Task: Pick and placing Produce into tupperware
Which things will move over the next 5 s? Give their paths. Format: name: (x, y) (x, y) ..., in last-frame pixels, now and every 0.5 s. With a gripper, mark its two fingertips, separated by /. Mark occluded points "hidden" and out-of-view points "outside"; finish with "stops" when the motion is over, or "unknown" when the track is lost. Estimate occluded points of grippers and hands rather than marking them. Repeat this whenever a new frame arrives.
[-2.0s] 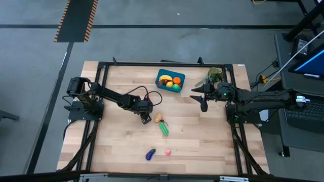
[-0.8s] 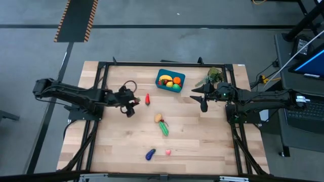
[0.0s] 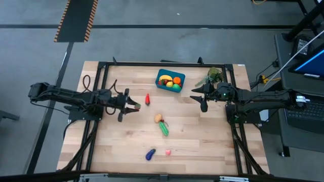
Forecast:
red strawberry with green top: (137, 107) (137, 105) (138, 102) (141, 98) (145, 94) (156, 87) (164, 81) stops
robot's left gripper: (140, 106)/(139, 110) (140, 105)/(139, 109) (140, 101)/(140, 105) (142, 99)/(142, 103) (147, 93)/(147, 97) (159, 84)/(159, 87) (164, 79)/(164, 83) (167, 79)/(166, 83) (164, 82)/(164, 85) stops

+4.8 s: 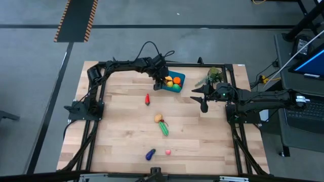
robot's left gripper: (166, 81)/(165, 85) (160, 81)/(160, 85) (153, 85)/(153, 90) (143, 94)/(143, 99) (137, 98)/(136, 102) (132, 99)/(132, 103) (130, 102)/(130, 106) stops
robot's right gripper: (190, 97)/(192, 91) (190, 97)/(192, 91) (190, 98)/(191, 92) (186, 100)/(187, 94) (184, 111)/(184, 104) (175, 121)/(175, 114) (167, 126)/(169, 119) (161, 130)/(165, 125) stops

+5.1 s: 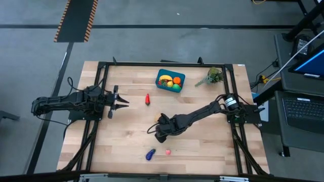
green cucumber: hidden hidden hidden hidden hidden hidden (171, 108) (177, 104) (178, 105) (177, 95) (176, 85)
robot's right gripper: (162, 130)/(166, 126) (162, 130)/(165, 127) (163, 125)/(165, 121) (173, 110)/(176, 106) (177, 113)/(180, 109) (166, 115)/(169, 112) (167, 110)/(169, 106) (174, 108)/(175, 103) (176, 108)/(176, 103) (176, 101)/(176, 97) (174, 88)/(175, 85)

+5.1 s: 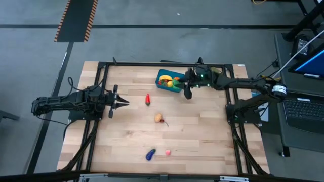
green cucumber: (176, 82) (171, 78) (167, 76) (166, 77) stops
robot's left gripper: (129, 103)/(129, 104) (129, 104)/(129, 104) (129, 104)/(129, 104) (129, 103)/(129, 104) (129, 103)/(129, 105) (130, 101)/(130, 103) (130, 98)/(130, 99) (131, 92)/(132, 99) (135, 91)/(136, 99) (144, 89)/(146, 95) (142, 92)/(147, 96)
robot's right gripper: (175, 86)/(175, 82) (171, 81)/(172, 78) (166, 78)/(167, 75) (165, 80)/(166, 77) (165, 80)/(167, 76) (168, 74)/(170, 69) (174, 88)/(175, 82) (174, 93)/(175, 88) (174, 94)/(175, 88) (175, 94)/(175, 88) (176, 95)/(176, 89)

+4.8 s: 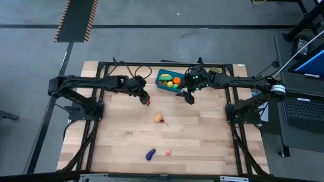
red chili pepper: (147, 100) (147, 100) (147, 100) (147, 100) (147, 100) (147, 100) (147, 100) (146, 97) (143, 89) (142, 90) (143, 93)
robot's left gripper: (143, 91)/(148, 95) (140, 94)/(146, 97) (145, 95)/(151, 98) (145, 98)/(151, 99) (145, 99)/(151, 101) (145, 100)/(151, 101) (149, 100)/(149, 100) (148, 99)/(149, 100) (142, 89)/(143, 90) (139, 90)/(140, 90) (143, 92)/(144, 93)
robot's right gripper: (176, 95)/(176, 89) (176, 96)/(176, 89) (178, 97)/(178, 91) (179, 98)/(178, 91) (179, 97)/(178, 91) (179, 97)/(178, 91) (179, 98)/(178, 91) (179, 98)/(178, 91) (182, 98)/(181, 92) (195, 96)/(194, 89) (203, 97)/(202, 89)

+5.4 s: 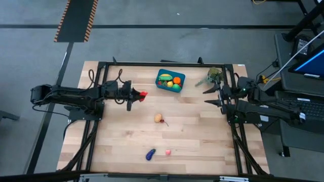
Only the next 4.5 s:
red chili pepper: (143, 96) (143, 97) (151, 97) (159, 90) (167, 82) (170, 80) (169, 82) stops
robot's left gripper: (145, 95)/(145, 96) (145, 97)/(145, 97) (152, 98)/(152, 99) (165, 91)/(164, 92) (169, 81)/(169, 82) (170, 79)/(170, 80) (167, 82)/(167, 83) (167, 81)/(167, 84) (168, 81)/(168, 85) (167, 75)/(167, 78)

